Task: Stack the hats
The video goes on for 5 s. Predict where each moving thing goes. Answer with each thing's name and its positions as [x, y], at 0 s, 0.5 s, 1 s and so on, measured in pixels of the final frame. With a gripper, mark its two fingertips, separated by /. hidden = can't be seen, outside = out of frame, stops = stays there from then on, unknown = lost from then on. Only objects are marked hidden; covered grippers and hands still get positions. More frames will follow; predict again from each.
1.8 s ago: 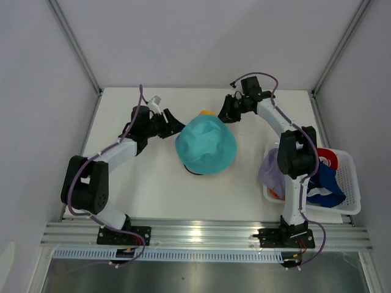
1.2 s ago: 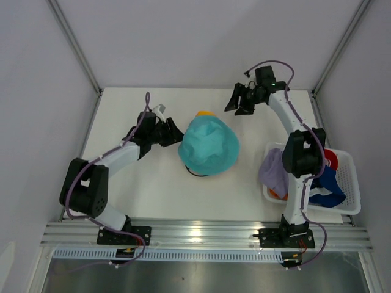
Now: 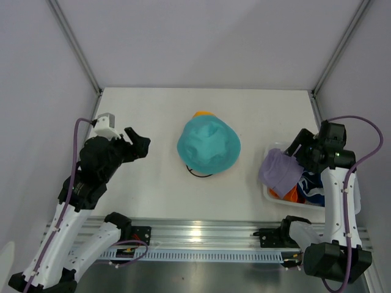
purple bucket hat: [280, 173] [281, 172] [278, 165] [275, 141] [290, 151] [281, 169] [281, 170] [277, 158] [218, 96] [176, 130] [194, 133]
orange bucket hat: [287, 182] [287, 182] [285, 176] [280, 154] [295, 160] [292, 169] [292, 169] [289, 170] [286, 168] stops
red bucket hat: hidden hidden hidden [307, 146] hidden [309, 161] stops
navy blue bucket hat: [320, 185] [320, 185] [316, 181] [306, 164] [314, 169] [316, 182] stops
robot's left gripper: [130, 142]/[149, 139] [133, 145]/[152, 141] [135, 145]/[153, 142] [138, 143]/[157, 140] [140, 142]/[158, 140] [141, 143]/[159, 140] [141, 143]/[160, 141] [140, 143]/[159, 140] [140, 132]/[159, 129] [100, 141]/[118, 127] [112, 146]/[129, 134]
robot's right gripper: [286, 152]/[300, 163] [295, 149]/[312, 159] [295, 160]/[296, 160] [291, 124]/[291, 124] [310, 151]/[310, 151] [299, 134]/[319, 144] [285, 141]/[303, 149] [286, 130]/[286, 130] [221, 77]/[221, 77] [182, 106]/[182, 106] [205, 111]/[205, 111]

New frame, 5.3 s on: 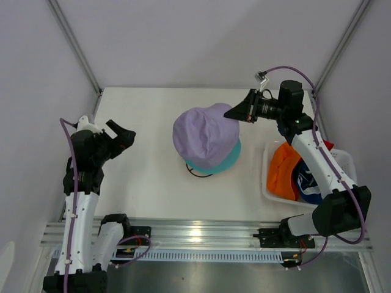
teal bucket hat: [209, 145] [208, 142] [209, 139] [210, 136] [211, 133] [210, 134] [207, 137] [207, 137] [207, 137] [209, 137] [211, 138]
yellow bucket hat: hidden [207, 137] [207, 135] [209, 132] [210, 129] [208, 131] [205, 136] [205, 136] [205, 136] [207, 136] [209, 138]
purple bucket hat: [206, 135] [211, 140] [213, 140] [215, 136] [215, 133] [213, 132] [209, 133] [209, 133] [209, 133] [211, 133] [213, 134]
black wire hat stand: [202, 160] [203, 159] [205, 157] [206, 154] [207, 151] stops
robot's left gripper: [117, 144]/[133, 132] [141, 141]/[154, 132] [172, 134]/[182, 129] [183, 131]/[189, 129] [188, 126]/[188, 126] [188, 131]/[188, 131] [180, 158]/[180, 158] [172, 152]/[172, 152] [171, 125]/[184, 120] [184, 128]/[189, 125] [188, 133]/[188, 133]
robot's right gripper: [224, 115]/[224, 115] [233, 135]/[233, 135] [234, 133]/[234, 133] [233, 126]/[233, 126] [233, 123]/[233, 123] [229, 123]/[229, 123] [228, 133]/[228, 133] [228, 130]/[237, 136] [248, 110]/[261, 116] [238, 109]/[252, 115] [228, 109]/[240, 115]

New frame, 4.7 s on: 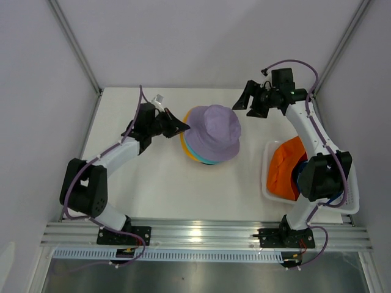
orange bucket hat: [286, 169] [286, 169] [286, 169] [286, 169] [285, 169] [286, 150] [240, 96] [178, 87] [189, 113] [209, 120] [214, 131]
robot's left gripper: [188, 127]/[188, 127] [187, 138]/[187, 138] [174, 143]/[182, 138] [144, 126]/[163, 121] [137, 138]/[156, 134] [138, 139]/[157, 134] [144, 138]/[162, 133] [131, 137]/[149, 128] [126, 140]/[143, 130] [132, 139]/[147, 128] [162, 134]/[172, 124]
robot's right gripper: [233, 108]/[246, 114] [227, 115]/[240, 121] [255, 97]/[269, 106] [291, 132]/[311, 144] [286, 145]/[302, 154] [291, 131]/[291, 131] [247, 77]/[247, 77] [185, 65]/[185, 65] [206, 98]/[206, 98] [230, 112]/[230, 112] [236, 130]/[237, 131]

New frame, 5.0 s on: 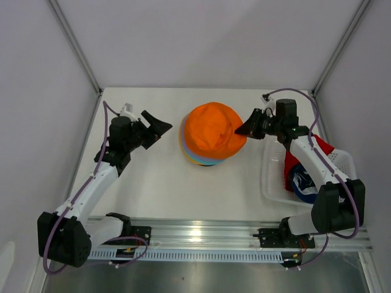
teal bucket hat: [210, 138] [210, 138] [210, 137] [212, 136] [213, 135] [211, 134] [207, 137] [201, 144] [198, 148] stops
yellow bucket hat: [208, 139] [208, 139] [208, 139] [210, 138] [210, 136] [210, 136] [205, 140] [199, 147] [195, 150] stops
purple bucket hat: [210, 135] [210, 135] [211, 134] [213, 133] [213, 132] [212, 131] [207, 135] [201, 142] [199, 145] stops
orange bucket hat: [214, 131] [214, 131] [214, 131] [215, 129] [215, 127] [213, 127] [207, 132] [201, 139] [199, 143] stops
robot's left gripper: [160, 135]/[171, 125] [181, 126]/[188, 118] [183, 129]/[189, 122] [186, 129]/[192, 123] [191, 127]/[193, 125] [188, 128]/[188, 128] [183, 136]/[183, 136] [174, 144]/[174, 144] [166, 144]/[168, 143] [143, 135]/[163, 132] [133, 134]/[155, 132]
robot's right gripper: [236, 131]/[237, 132] [239, 125]/[240, 126] [237, 123]/[237, 123] [234, 121]/[234, 121] [231, 117]/[231, 117] [230, 118]/[230, 118] [225, 122]/[225, 122] [220, 128]/[221, 128] [235, 102]/[251, 107] [319, 122]/[341, 138] [317, 139]/[333, 156]

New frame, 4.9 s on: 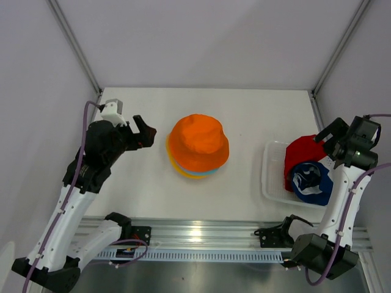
red bucket hat: [307, 161] [306, 160] [288, 132] [252, 95] [178, 72] [166, 122] [188, 126] [199, 131] [206, 136] stops
navy blue bucket hat: [313, 183] [313, 183] [307, 182] [299, 182] stops
robot's left gripper: [133, 132]/[154, 129] [129, 137]/[151, 134] [131, 136]/[153, 133] [139, 137]/[160, 135] [129, 136]/[147, 127] [109, 144]/[126, 130] [113, 145]/[129, 132] [138, 142]/[151, 132] [169, 138]/[179, 131] [176, 136]/[184, 129] [179, 131]/[179, 131]
robot's right gripper: [317, 139]/[334, 156] [318, 148]/[323, 154] [314, 115]/[314, 115] [263, 81]/[263, 81] [190, 56]/[190, 56] [171, 103]/[171, 103] [204, 107]/[204, 107] [228, 114]/[228, 114] [224, 119]/[224, 119] stops

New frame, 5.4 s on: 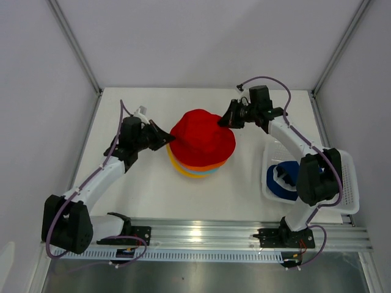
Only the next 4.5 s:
teal bucket hat: [199, 147] [197, 150] [197, 153] [197, 154] [197, 154] [195, 154] [195, 154] [193, 155] [194, 157] [199, 160]
yellow bucket hat: [197, 150] [195, 154] [195, 157] [195, 158] [195, 158] [194, 158] [193, 157] [192, 159] [193, 161] [198, 164]
purple bucket hat: [200, 145] [198, 148] [197, 151] [197, 153] [197, 153] [195, 153] [195, 153] [193, 154] [194, 156] [199, 159]
orange bucket hat: [200, 143] [198, 147] [198, 149] [198, 151] [197, 151] [196, 151] [195, 151] [195, 151] [195, 154] [199, 157]
red bucket hat: [202, 139] [200, 144] [198, 147] [198, 149] [197, 150] [196, 150] [195, 150] [194, 151] [196, 153] [201, 156]
robot's left gripper: [174, 137]/[174, 137] [170, 146]/[170, 146] [172, 155]/[172, 155] [172, 157]/[172, 157] [172, 158]/[172, 158] [169, 159]/[171, 158] [145, 128]/[152, 124] [166, 138]/[171, 136] [165, 146]/[170, 144] [162, 157]/[168, 155]
robot's right gripper: [218, 125]/[218, 125] [219, 124]/[227, 127] [222, 139]/[229, 146] [225, 140]/[226, 140] [224, 145]/[224, 145] [226, 141]/[227, 141] [216, 128]/[218, 129] [196, 129]/[198, 130] [190, 121]/[194, 122] [232, 92]/[246, 97]

